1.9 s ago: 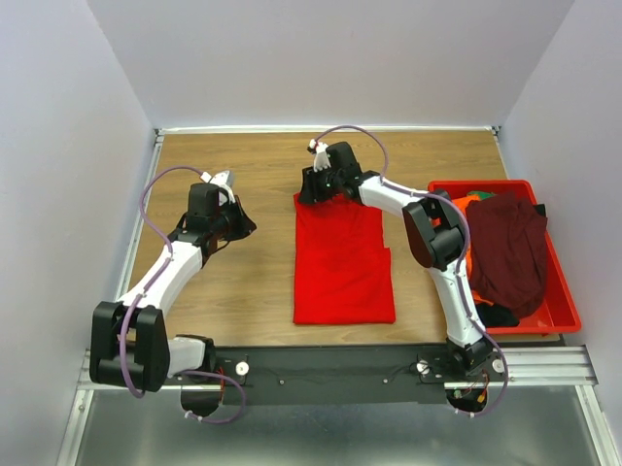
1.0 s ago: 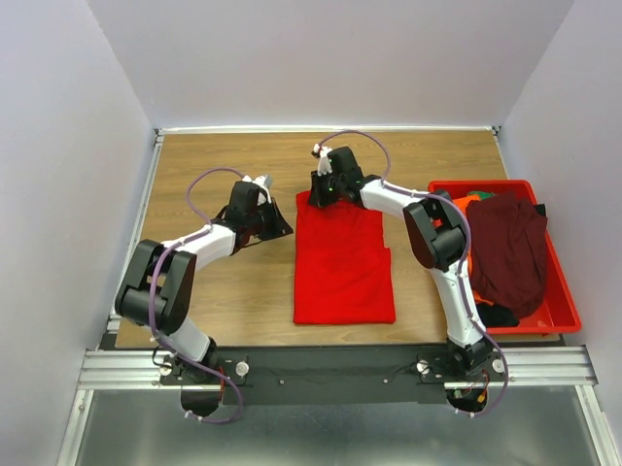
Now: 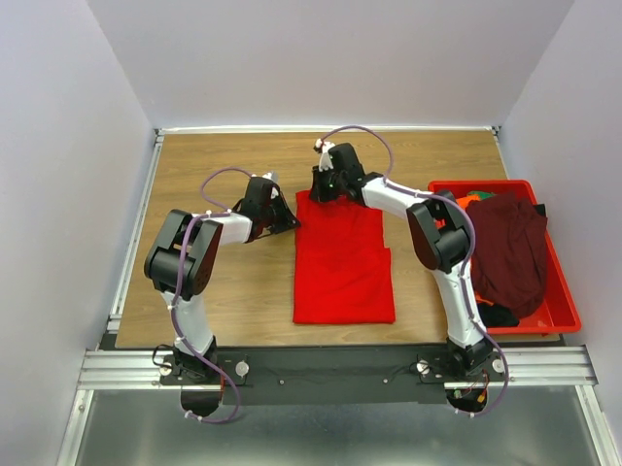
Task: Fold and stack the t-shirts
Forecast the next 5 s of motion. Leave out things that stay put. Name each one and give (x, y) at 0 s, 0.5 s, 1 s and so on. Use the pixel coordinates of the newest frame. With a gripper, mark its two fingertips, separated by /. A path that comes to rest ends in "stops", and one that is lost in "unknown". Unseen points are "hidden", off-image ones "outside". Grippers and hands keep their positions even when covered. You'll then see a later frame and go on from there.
red t-shirt: (342, 258) (341, 256) (341, 256) (341, 256) (341, 256) (341, 256) (342, 251) (342, 245) stops
robot's left gripper: (299, 223)/(299, 223) (298, 222)/(298, 222) (298, 220)/(298, 220) (309, 200)/(309, 200) (320, 212)/(320, 212) (323, 212)/(323, 212) (323, 208)/(323, 208) (313, 179)/(313, 179) (308, 171)/(312, 170) (316, 218)/(317, 218) (313, 248)/(313, 248)
robot's right gripper: (309, 197)/(309, 197) (317, 195)/(317, 195) (318, 193)/(320, 193) (328, 175)/(336, 174) (354, 199)/(361, 199) (357, 207)/(364, 207) (346, 204)/(351, 204) (347, 192)/(353, 193) (351, 182)/(362, 184) (374, 221)/(381, 223) (376, 241)/(382, 242)

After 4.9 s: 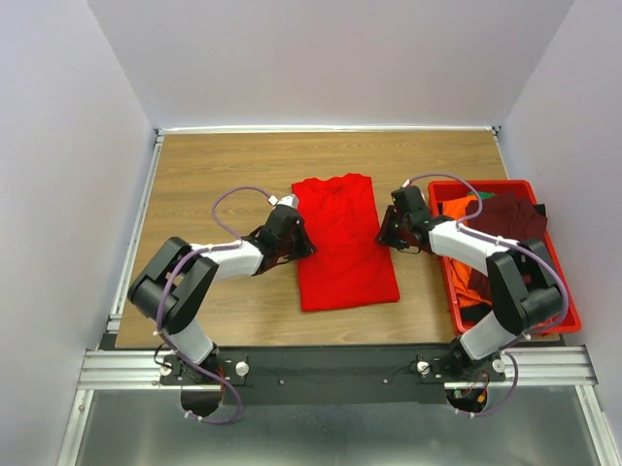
robot's left gripper: (314, 248)/(314, 248) (307, 239)/(307, 239) (297, 217)/(303, 216) (287, 282)/(295, 280) (292, 295)/(301, 294) (299, 296)/(304, 295) (303, 294)/(303, 294) (302, 300)/(302, 300) (307, 291)/(307, 291) (307, 266)/(307, 266) (305, 238)/(305, 238)
robot's right gripper: (376, 239)/(382, 241) (374, 238)/(380, 240) (379, 226)/(393, 231) (385, 283)/(397, 288) (385, 292)/(396, 297) (381, 289)/(389, 293) (384, 288)/(384, 288) (388, 294)/(388, 294) (393, 277)/(393, 277) (390, 254)/(390, 254) (377, 217)/(377, 217)

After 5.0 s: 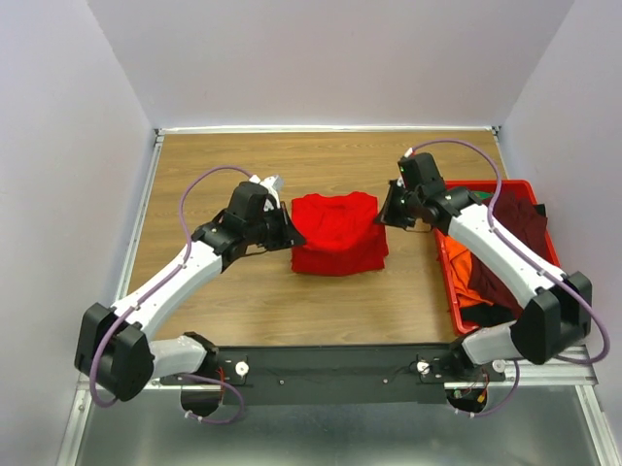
red t-shirt: (337, 234) (338, 222) (339, 215) (339, 216) (339, 218) (339, 218) (339, 218) (338, 217) (299, 206) (245, 188) (219, 177)
robot's left gripper: (305, 240)/(305, 240) (302, 196)/(302, 196) (285, 182)/(303, 176) (308, 209)/(308, 209) (304, 237)/(304, 237) (280, 208)/(294, 204) (283, 222)/(299, 219) (295, 216)/(295, 216) (261, 199)/(261, 199) (196, 172)/(196, 172) (174, 156)/(174, 156)
robot's right gripper: (377, 220)/(377, 220) (377, 186)/(377, 186) (365, 167)/(387, 175) (355, 203)/(375, 207) (359, 215)/(378, 218) (357, 212)/(379, 216) (356, 203)/(380, 207) (356, 200)/(380, 204) (358, 192)/(382, 196) (356, 194)/(380, 199) (354, 194)/(377, 198)

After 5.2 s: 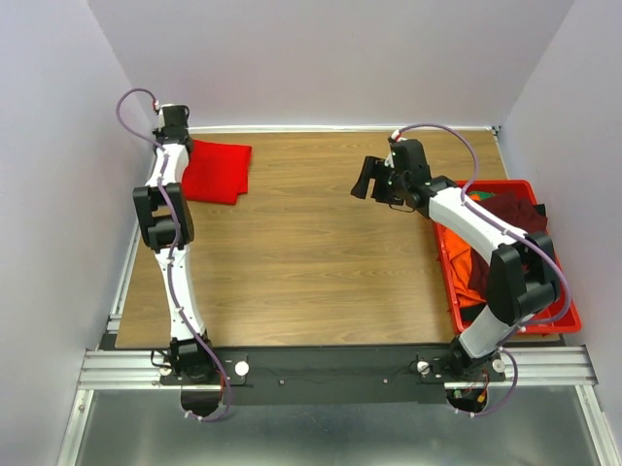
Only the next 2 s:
red t-shirt: (207, 172) (193, 168) stops
robot's left gripper: (164, 159)/(164, 159) (152, 156)/(152, 156) (146, 156)/(160, 151) (135, 138)/(163, 128) (223, 150)/(254, 146)

